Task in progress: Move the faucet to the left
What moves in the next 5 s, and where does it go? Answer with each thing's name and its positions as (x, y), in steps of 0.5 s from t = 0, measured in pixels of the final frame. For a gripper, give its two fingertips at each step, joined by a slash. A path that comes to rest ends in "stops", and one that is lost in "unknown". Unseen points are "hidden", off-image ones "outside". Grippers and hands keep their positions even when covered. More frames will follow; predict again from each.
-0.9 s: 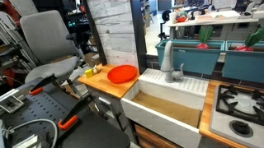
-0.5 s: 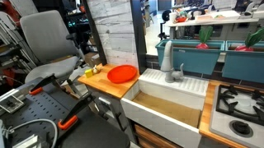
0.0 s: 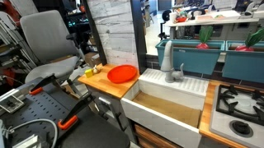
gray faucet: (168, 61) (168, 61) (168, 61) (168, 61) (168, 61) (168, 61) (168, 61) (168, 61) (167, 61) (166, 60) (163, 59)
gripper: outside outside outside (159, 16)/(135, 17) (174, 42)/(151, 39) (178, 56)/(156, 51) (170, 62)/(158, 58) (170, 62)/(163, 60) (169, 62)/(162, 60) (166, 61)/(159, 59) (163, 60)/(157, 58)

